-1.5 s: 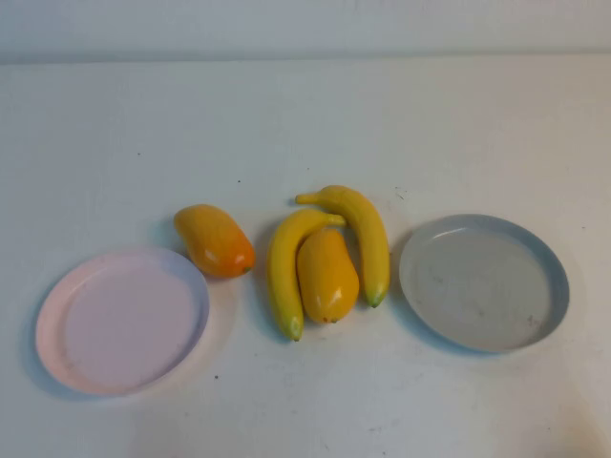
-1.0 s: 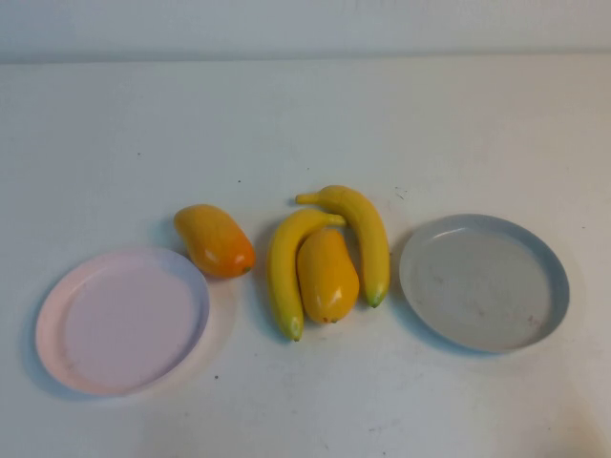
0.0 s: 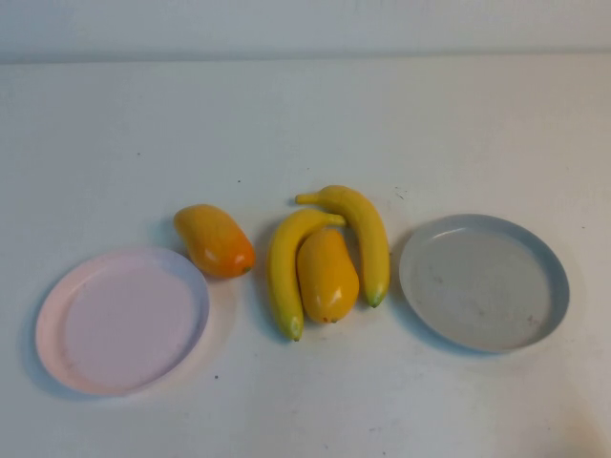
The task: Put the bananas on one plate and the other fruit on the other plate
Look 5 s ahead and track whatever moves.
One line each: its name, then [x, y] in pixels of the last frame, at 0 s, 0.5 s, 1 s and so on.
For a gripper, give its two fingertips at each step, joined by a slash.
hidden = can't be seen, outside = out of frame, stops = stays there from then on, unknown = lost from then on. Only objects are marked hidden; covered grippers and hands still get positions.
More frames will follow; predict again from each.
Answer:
orange-red mango: [215, 240] [215, 240] [215, 240] [215, 240] [215, 240] [216, 240] [218, 237] [189, 251] [116, 289] [61, 318] [72, 319]
robot's left gripper: outside outside [93, 274]/[93, 274] [222, 213]/[223, 213] [187, 214]/[248, 205] [194, 240]/[252, 231] [199, 244]/[255, 239] [206, 233]/[254, 232] [125, 203]/[183, 214] [38, 303]/[97, 308] [59, 311]/[115, 321]

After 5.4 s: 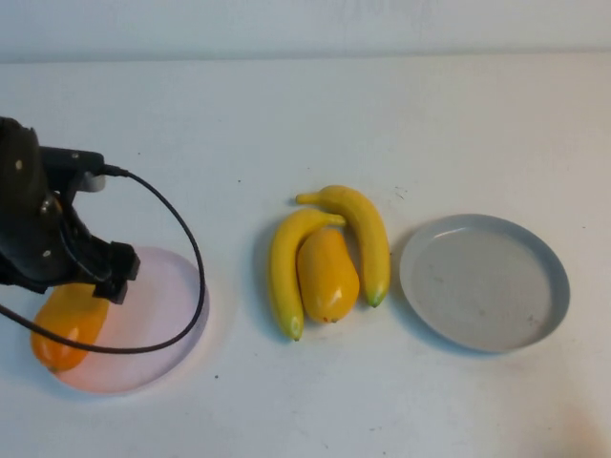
yellow mango: [327, 276] [327, 276] [327, 276] [326, 277] [328, 278] [284, 274] [175, 302] [154, 327] [155, 321] stops
robot's left gripper: [57, 286]/[123, 296] [285, 220]/[348, 234] [305, 251]/[364, 265] [307, 266]/[364, 280] [317, 275]/[366, 289] [292, 222]/[342, 240] [147, 288]/[199, 303] [133, 302]/[193, 318] [121, 241]/[158, 248] [79, 306]/[80, 306] [26, 321]/[26, 322]

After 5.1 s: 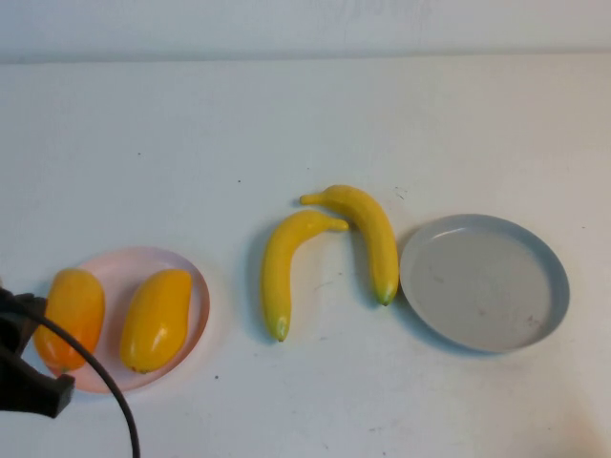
robot's left gripper: [36, 313]/[37, 314] outside outside outside stops
robot's right gripper: outside outside outside outside outside outside outside outside [501, 272]/[501, 272] [372, 216]/[395, 205] [351, 233]/[384, 219]

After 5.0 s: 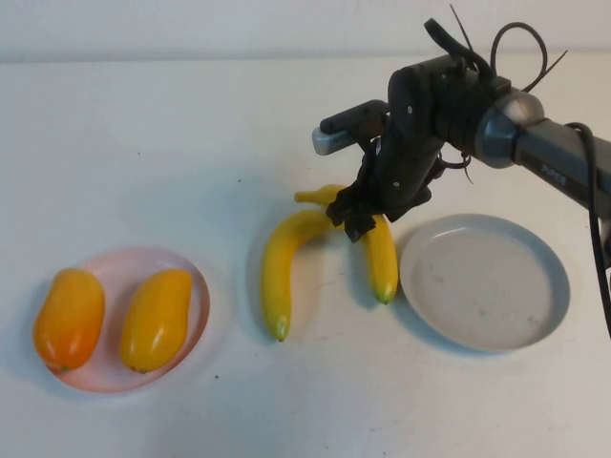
banana: [366, 231] [416, 211] [465, 192] [503, 222] [536, 264] [538, 272] stops
banana: [284, 261] [284, 262] [283, 263] [283, 263] [283, 263] [283, 263] [283, 263] [291, 263] [314, 260] [387, 249] [477, 265]
gray plate: [484, 282] [493, 282] [502, 282] stops
robot's right gripper: [351, 233]/[384, 219] [359, 238]/[381, 228] [432, 170]/[462, 164] [536, 260]/[568, 261] [533, 272]/[564, 273] [518, 269]/[564, 271] [294, 244]/[338, 241] [259, 273]/[301, 268] [282, 281]/[309, 277] [376, 256]/[406, 255] [453, 272]/[491, 276]

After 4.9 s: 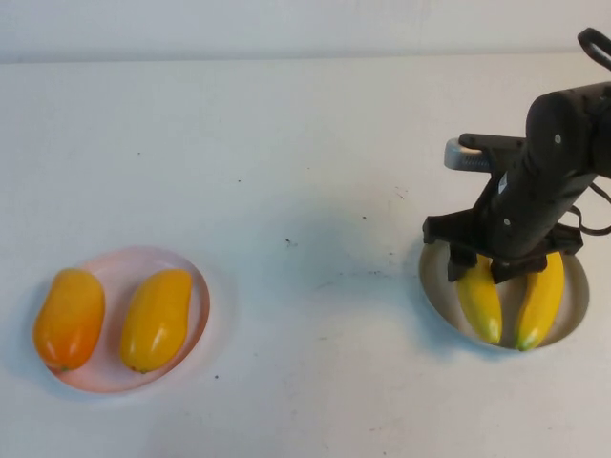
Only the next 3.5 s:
robot's right gripper: [453, 274]/[488, 277] [457, 280]/[490, 282] [566, 354]/[567, 354] outside outside outside outside outside

